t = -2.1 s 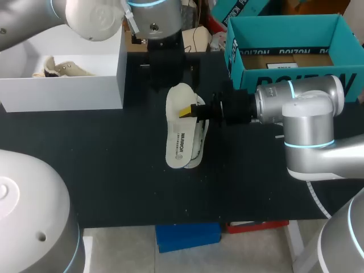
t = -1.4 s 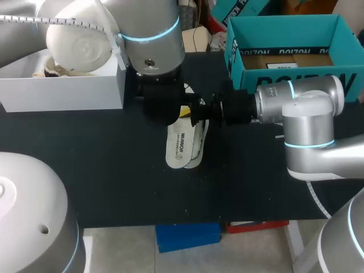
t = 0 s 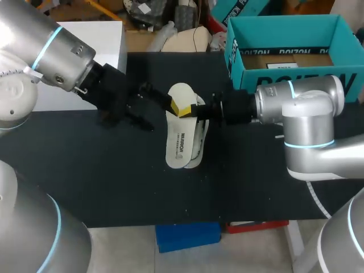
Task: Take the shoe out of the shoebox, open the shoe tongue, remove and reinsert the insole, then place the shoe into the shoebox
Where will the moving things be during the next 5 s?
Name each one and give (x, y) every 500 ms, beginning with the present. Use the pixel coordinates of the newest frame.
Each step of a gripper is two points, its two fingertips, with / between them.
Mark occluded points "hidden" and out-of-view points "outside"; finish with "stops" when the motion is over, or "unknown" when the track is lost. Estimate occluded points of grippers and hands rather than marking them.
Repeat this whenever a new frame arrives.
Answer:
white insole: (181, 125) (181, 125) (181, 125) (181, 125) (181, 125) (181, 125) (181, 125) (182, 126) (175, 131) (161, 141) (156, 153)
robot's left gripper: (177, 117)/(158, 133) (169, 119)/(158, 134) (161, 125)/(157, 142) (158, 127)/(158, 144) (156, 126)/(160, 142) (168, 132)/(171, 139) (179, 129)/(180, 133) (185, 128)/(185, 129) (179, 136)/(179, 137) (164, 140)/(164, 141) (161, 154)/(161, 156)
robot's right gripper: (179, 116)/(179, 117) (179, 116)/(179, 117) (179, 116)/(179, 117) (179, 116)/(179, 117) (179, 116)/(179, 117) (179, 116)/(179, 117) (179, 116)/(179, 117) (179, 116)/(179, 116) (190, 109)/(195, 118) (208, 110)/(218, 122) (211, 115)/(223, 126)

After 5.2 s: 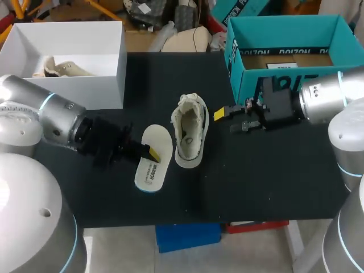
white insole: (154, 158) (155, 162) (158, 168) (169, 159) (180, 151) (184, 144) (184, 141) (183, 144) (184, 144) (185, 142) (186, 136)
robot's left gripper: (160, 161)/(159, 162) (160, 165)/(159, 166) (165, 170)/(163, 172) (177, 162)/(176, 164) (187, 151)/(185, 153) (190, 145)/(189, 146) (190, 138)/(189, 139) (196, 133)/(181, 149) (184, 143)/(174, 153) (176, 149)/(175, 150) (179, 137)/(178, 138)
robot's right gripper: (215, 118)/(230, 129) (230, 128)/(247, 138) (242, 133)/(260, 143) (246, 133)/(264, 143) stops

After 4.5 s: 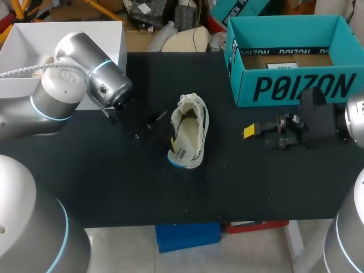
white insole: (185, 142) (186, 136) (187, 131) (187, 131) (188, 132) (189, 133) stops
robot's left gripper: (176, 149)/(175, 150) (179, 137)/(178, 138) (182, 135)/(182, 135) (184, 134)/(183, 134) (189, 135)/(188, 135) (193, 142)/(189, 144) (206, 120)/(186, 133) (187, 139)/(184, 140) (187, 144)/(187, 144) (190, 152)/(190, 152) (192, 154)/(192, 154)

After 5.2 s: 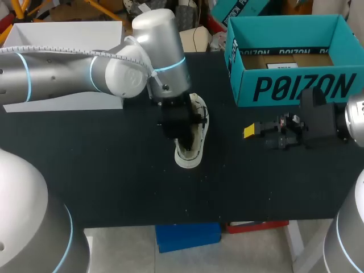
white insole: (191, 134) (191, 134) (191, 134) (191, 134) (191, 134) (191, 134) (192, 130) (195, 123) (182, 91) (146, 59) (109, 45)
cream canvas shoe: (191, 130) (191, 130) (191, 130) (191, 130) (191, 130) (191, 130) (192, 126) (195, 120) (180, 88) (143, 58) (103, 44)
robot's left gripper: (194, 151)/(194, 151) (193, 130)/(177, 133) (190, 122)/(167, 127) (186, 125)/(167, 129) (189, 129)/(173, 132) (189, 133)/(174, 135) (184, 134)/(182, 135) (189, 122)/(188, 123) (180, 90)/(179, 91) (136, 55)/(135, 56) (100, 49)/(100, 50)

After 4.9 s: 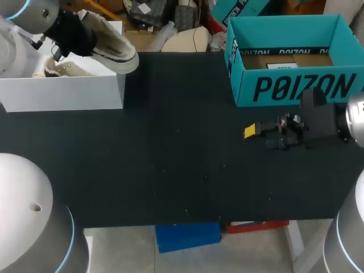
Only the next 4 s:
white insole: (109, 45) (107, 46) (96, 35) (79, 23) (73, 29) (72, 40) (76, 52) (80, 60) (80, 60)
cream canvas shoe: (104, 43) (100, 46) (88, 35) (70, 25) (64, 31) (68, 42) (73, 52) (74, 60) (74, 60)
robot's left gripper: (101, 48)/(101, 49) (101, 51)/(100, 52) (89, 38)/(89, 39) (76, 28)/(76, 29) (72, 32)/(72, 33) (76, 41)/(76, 42) (81, 52)/(81, 52) (82, 44)/(82, 54) (80, 30)/(81, 47)

